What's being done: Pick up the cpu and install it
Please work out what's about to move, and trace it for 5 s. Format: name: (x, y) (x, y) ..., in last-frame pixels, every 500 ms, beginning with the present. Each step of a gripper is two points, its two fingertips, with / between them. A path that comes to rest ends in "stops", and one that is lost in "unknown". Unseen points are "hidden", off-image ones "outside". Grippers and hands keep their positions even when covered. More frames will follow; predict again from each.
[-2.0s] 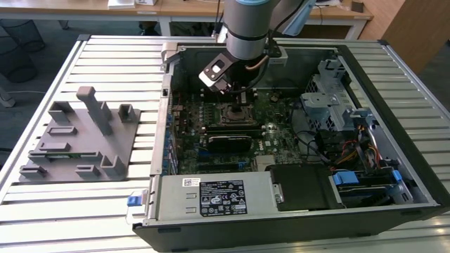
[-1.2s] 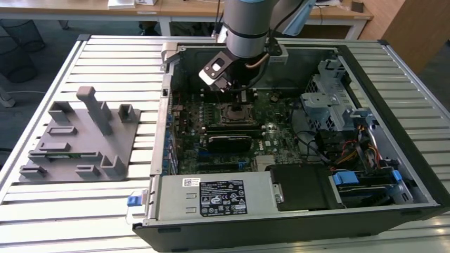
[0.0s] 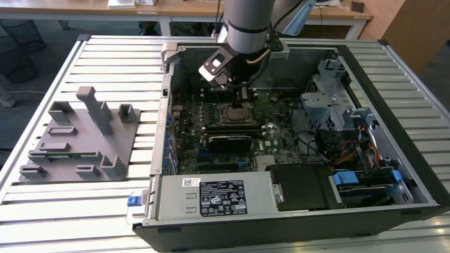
gripper: (237, 114)/(236, 113) (237, 113)/(237, 113) (237, 113)/(237, 113) (237, 111)/(237, 111) (237, 109)/(237, 109) (237, 106)/(237, 105) (238, 102)/(238, 101) stops

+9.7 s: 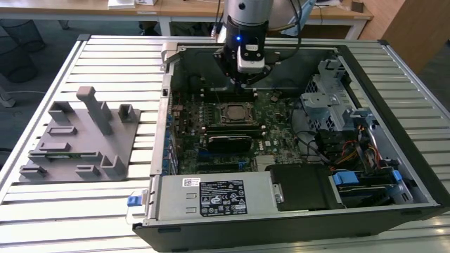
gripper: (238, 100)/(238, 100) (238, 100)/(238, 100) (238, 101)/(238, 101) (234, 102)/(234, 102) (233, 102)/(232, 102) (233, 102)/(233, 102) (233, 103)/(233, 103) (228, 103)/(227, 103) (222, 104)/(221, 104) (219, 104)/(219, 104) (212, 105)/(212, 105)

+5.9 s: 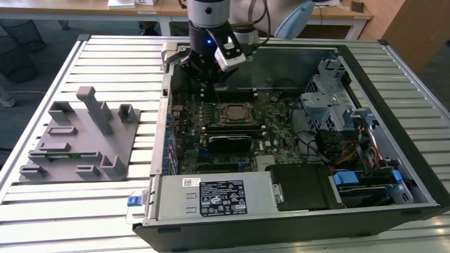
thin metal CPU socket lever: (217, 98) (217, 98) (217, 98) (217, 98) (218, 98) (221, 97) (226, 98) (230, 98) stops
gripper: (210, 102)/(210, 102) (209, 100)/(208, 100) (208, 98)/(208, 98) (208, 97)/(208, 97) (213, 97)/(213, 97) (215, 97)/(215, 97) (220, 97)/(219, 97) (223, 97)/(223, 97) stops

